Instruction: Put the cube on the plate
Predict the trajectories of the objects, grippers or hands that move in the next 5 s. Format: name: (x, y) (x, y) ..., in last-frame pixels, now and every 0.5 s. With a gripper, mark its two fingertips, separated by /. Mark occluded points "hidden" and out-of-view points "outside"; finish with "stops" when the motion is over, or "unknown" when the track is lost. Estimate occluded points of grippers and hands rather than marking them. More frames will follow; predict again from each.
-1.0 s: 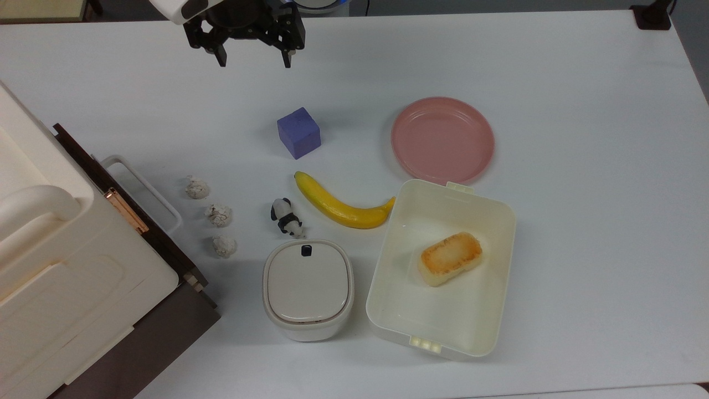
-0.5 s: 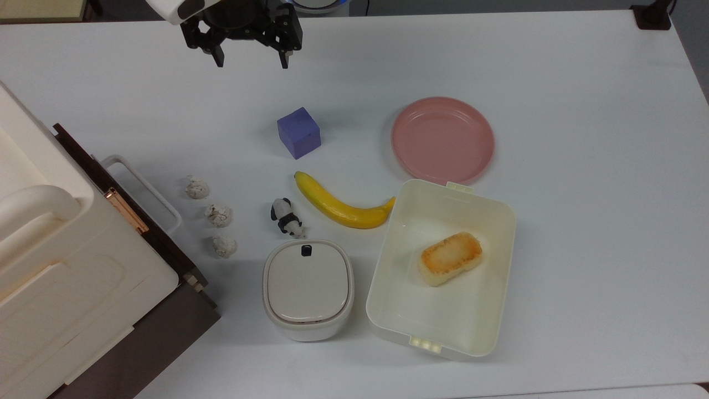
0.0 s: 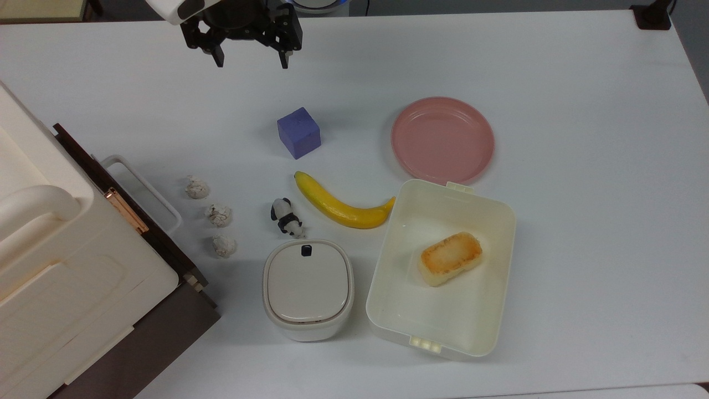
gripper: (222, 61)/(282, 63) (222, 61)/(282, 63) (219, 60)/(279, 63) (219, 61)/(279, 64) (236, 71)/(293, 72) (249, 99)/(303, 89) (272, 127)/(317, 110) (277, 129)/(318, 108) (283, 131)/(321, 111) (293, 141)/(327, 123) (295, 128)/(324, 114)

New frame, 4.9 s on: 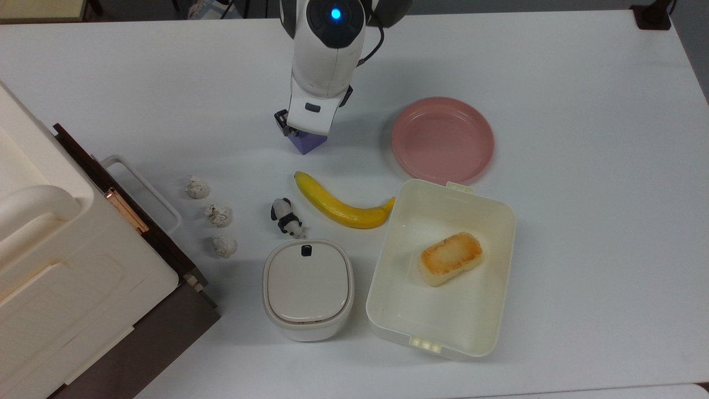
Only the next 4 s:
purple cube: (306, 129) (306, 129) (306, 129) (307, 129) (325, 125) (381, 113) (438, 133) (464, 149) (466, 144)
gripper: (294, 130)/(323, 115) (319, 128)/(348, 115) (288, 130)/(329, 113) (286, 129)/(319, 115) (301, 122)/(327, 112) (371, 110)/(398, 104) (403, 105)/(442, 101) (400, 107)/(448, 105) (313, 81)/(369, 80)

